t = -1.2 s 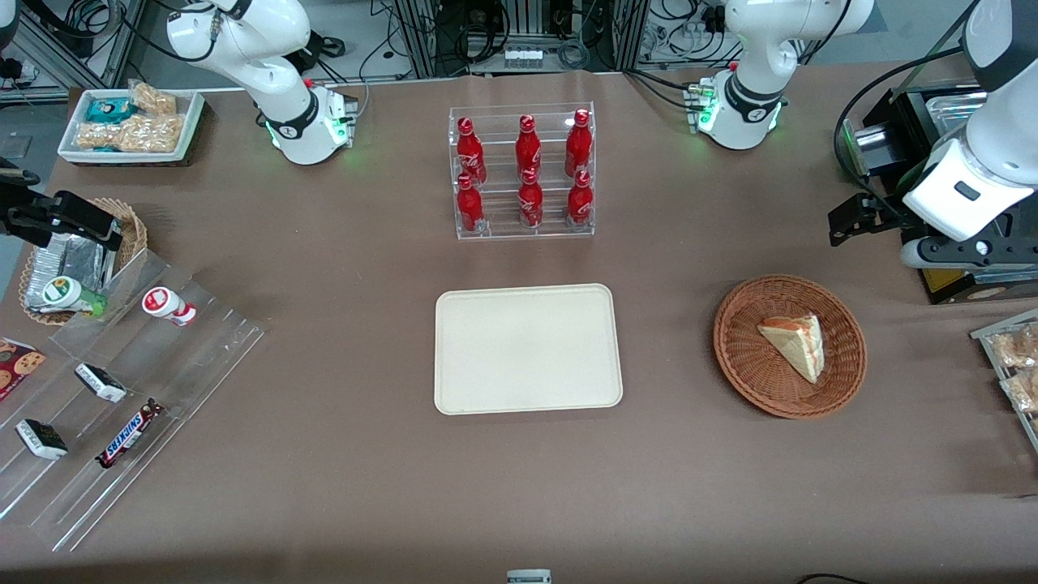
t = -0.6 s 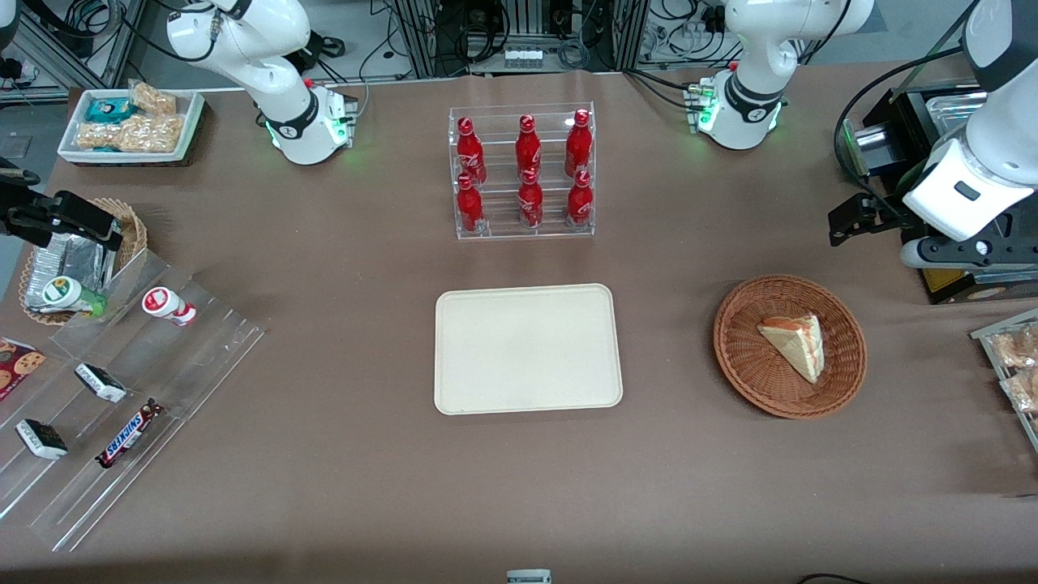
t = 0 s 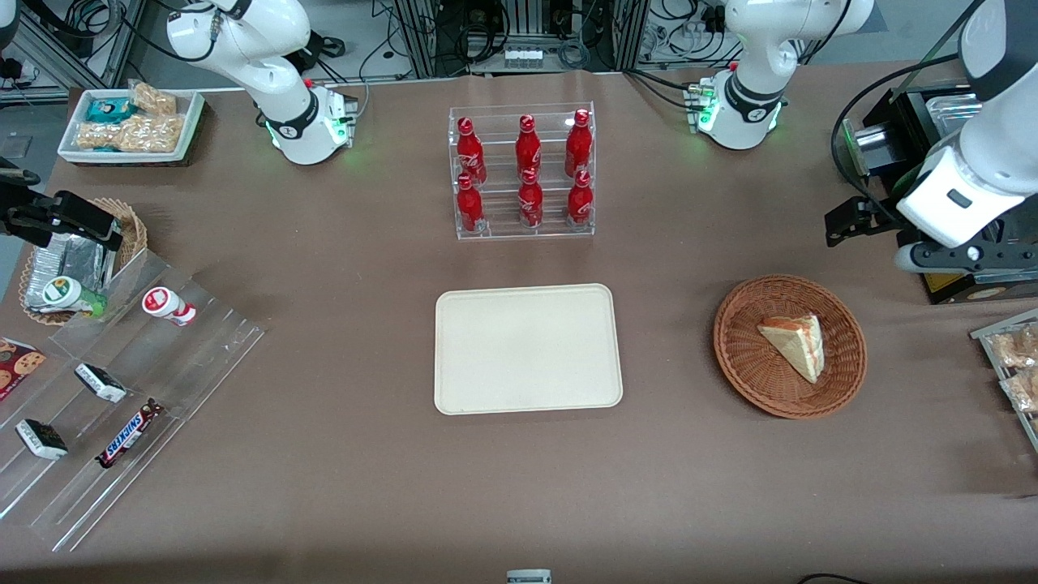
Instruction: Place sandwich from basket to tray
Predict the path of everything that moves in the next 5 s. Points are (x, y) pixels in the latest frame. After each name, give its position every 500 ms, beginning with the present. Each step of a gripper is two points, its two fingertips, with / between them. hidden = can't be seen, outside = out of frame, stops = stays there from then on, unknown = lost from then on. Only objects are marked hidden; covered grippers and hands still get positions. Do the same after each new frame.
triangular sandwich: (795, 346) (795, 346) (795, 346) (795, 346) (795, 346) (795, 346) (766, 344) (689, 347) (580, 349) (531, 349) (527, 348)
gripper: (832, 241)/(897, 241) (826, 267)/(885, 265) (809, 298)/(860, 293) (799, 314)/(841, 299) (803, 347)/(824, 312) (795, 350)/(804, 322) (782, 333)/(786, 325) (688, 336)/(693, 331) (572, 334)/(578, 331) (524, 331)/(530, 329) (522, 332)/(532, 329)

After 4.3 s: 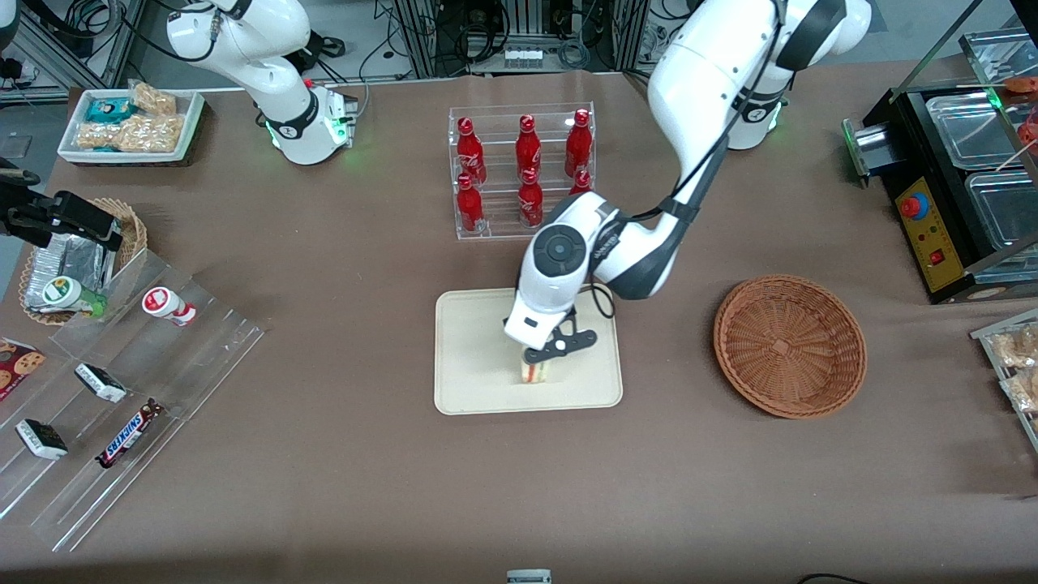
gripper: (532, 334)/(539, 332) (523, 331)/(530, 329) (507, 338)/(533, 328) (537, 324)/(586, 309) (641, 341)/(691, 324) (743, 310)/(796, 298) (836, 270)/(896, 268) (879, 253)/(947, 252) (874, 240)/(943, 244) (869, 241)/(937, 245) (857, 244)/(924, 249)

